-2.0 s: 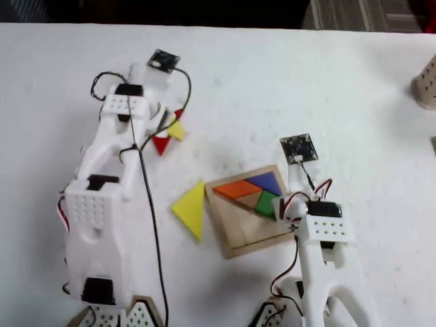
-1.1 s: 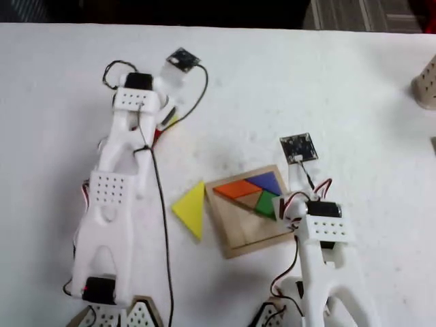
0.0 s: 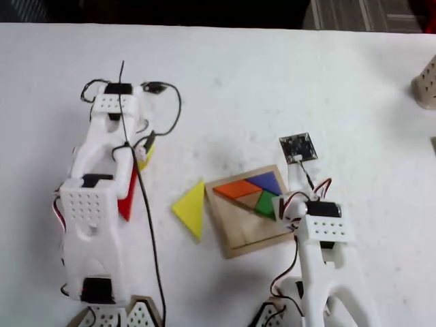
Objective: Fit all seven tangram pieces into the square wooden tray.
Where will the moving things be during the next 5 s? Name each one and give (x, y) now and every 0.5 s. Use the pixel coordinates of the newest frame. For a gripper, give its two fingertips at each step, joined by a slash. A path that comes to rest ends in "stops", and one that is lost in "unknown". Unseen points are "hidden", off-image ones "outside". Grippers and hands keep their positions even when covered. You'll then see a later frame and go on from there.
left gripper: (141, 169)/(123, 162) (147, 167)/(127, 161) (146, 154)/(127, 149) (109, 155)/(89, 153) (117, 191)/(99, 187) (125, 199)/(106, 196) (132, 190)/(108, 191) (140, 187)/(110, 189) (145, 192)/(113, 192) (147, 194)/(114, 194) (147, 195)/(115, 195)

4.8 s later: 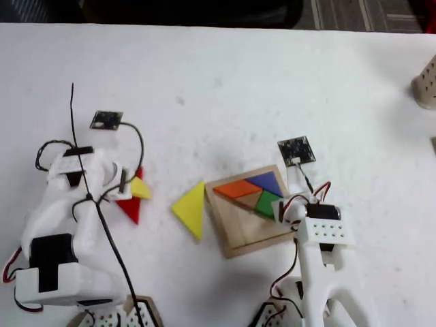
red triangle piece: (130, 196) (131, 196) (134, 194) (142, 200) (155, 210) (168, 220) (178, 220) (183, 226) (185, 230) (189, 230) (170, 203)
yellow triangle piece: (191, 210) (191, 210) (191, 210) (193, 210) (197, 211) (200, 211) (209, 219) (213, 228) (215, 233) (215, 232) (216, 216)
square wooden tray: (251, 211) (251, 211) (251, 211) (251, 211) (251, 211) (251, 211) (258, 210) (258, 210) (258, 210) (258, 210) (266, 205)
left gripper: (149, 195)/(114, 196) (144, 194)/(116, 195) (140, 190)/(119, 190) (146, 195)/(128, 194) (158, 207)/(142, 203) (170, 219)/(155, 212) (181, 212)/(167, 211) (188, 218)/(173, 215) (192, 224)/(177, 219) (203, 237)/(187, 225) (184, 213)/(162, 199)

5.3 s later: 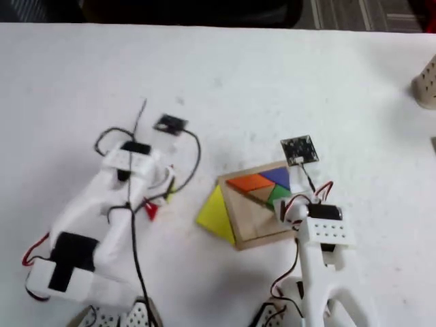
red triangle piece: (155, 193) (151, 186) (152, 179) (154, 181) (155, 182) (155, 175) (154, 172) (154, 173) (152, 172) (149, 171) (146, 177)
left gripper: (169, 199)/(146, 189) (163, 193)/(139, 182) (168, 180)/(142, 172) (170, 183)/(144, 173) (172, 186)/(146, 173) (166, 173)/(145, 165) (158, 166)/(143, 161) (166, 180)/(144, 165) (166, 180)/(142, 164) (165, 176)/(139, 163) (162, 179)/(136, 168)

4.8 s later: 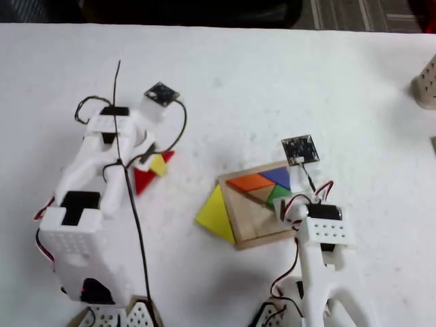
red triangle piece: (148, 170) (144, 186) (137, 203) (134, 204) (134, 204) (135, 205) (136, 209) (138, 214) (148, 220) (161, 224) (179, 228)
left gripper: (163, 173)/(138, 162) (160, 189)/(134, 176) (152, 192)/(129, 184) (159, 194)/(122, 189) (155, 202)/(121, 195) (151, 208)/(120, 200) (149, 212)/(121, 204) (149, 216)/(124, 209) (157, 222)/(132, 213) (168, 228)/(146, 216) (184, 232)/(166, 218)

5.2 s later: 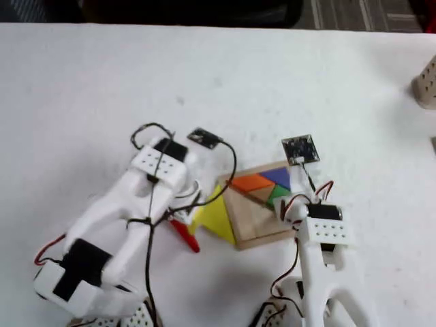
red triangle piece: (186, 229) (178, 226) (177, 222) hidden hidden hidden (249, 219) stops
left gripper: (191, 232)/(174, 219) (196, 223)/(178, 215) (194, 221)/(176, 211) (216, 228)/(200, 215) (237, 235)/(223, 219) (245, 243)/(230, 221) (266, 251)/(235, 218) (256, 225)/(227, 201) (197, 198)/(166, 186) (154, 185)/(123, 180) (144, 180)/(115, 178)
right gripper: (293, 217)/(303, 215) (294, 217)/(305, 215) (295, 217)/(305, 215) (316, 219)/(326, 219) (337, 221)/(347, 223) (337, 221)/(347, 223) (337, 221)/(347, 223) (336, 220)/(346, 223) (325, 219)/(335, 221) (296, 220)/(306, 219) (260, 221)/(270, 218)

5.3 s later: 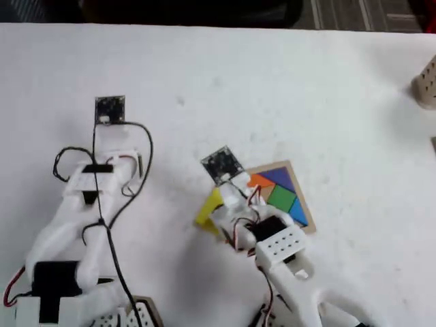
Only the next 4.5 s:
red triangle piece: (247, 219) (255, 222) (263, 223) (269, 223) (271, 223) (271, 223) (271, 223) (274, 221) (281, 216) (287, 210)
square wooden tray: (266, 205) (266, 205) (266, 205) (266, 205) (266, 205) (266, 205) (266, 205) (268, 203) (275, 198) (281, 192)
right gripper: (238, 222)/(248, 217) (248, 219)/(257, 215) (260, 218)/(270, 215) (262, 230)/(272, 226) (262, 241)/(272, 237) (260, 241)/(270, 237) (250, 247)/(259, 242) (249, 247)/(259, 242) (256, 239)/(266, 234) (262, 231)/(272, 227)

